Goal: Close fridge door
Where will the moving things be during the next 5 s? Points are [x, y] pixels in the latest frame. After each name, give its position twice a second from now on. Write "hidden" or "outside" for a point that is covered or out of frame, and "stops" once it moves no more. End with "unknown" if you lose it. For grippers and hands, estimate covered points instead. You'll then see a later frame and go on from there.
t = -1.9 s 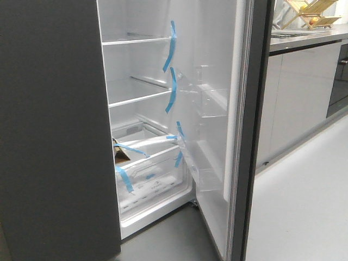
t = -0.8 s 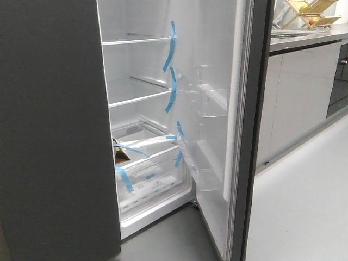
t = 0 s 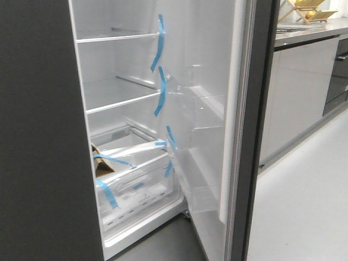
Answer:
dark gray fridge door: [222, 122] [219, 125] [230, 127] [241, 130] [247, 130] stops

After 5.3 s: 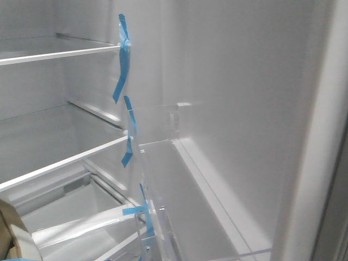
dark gray fridge door: [247, 130] [247, 130] [247, 130] [246, 130] [243, 130] [221, 131] [166, 131] [128, 130] [104, 129] [101, 129] [99, 129]

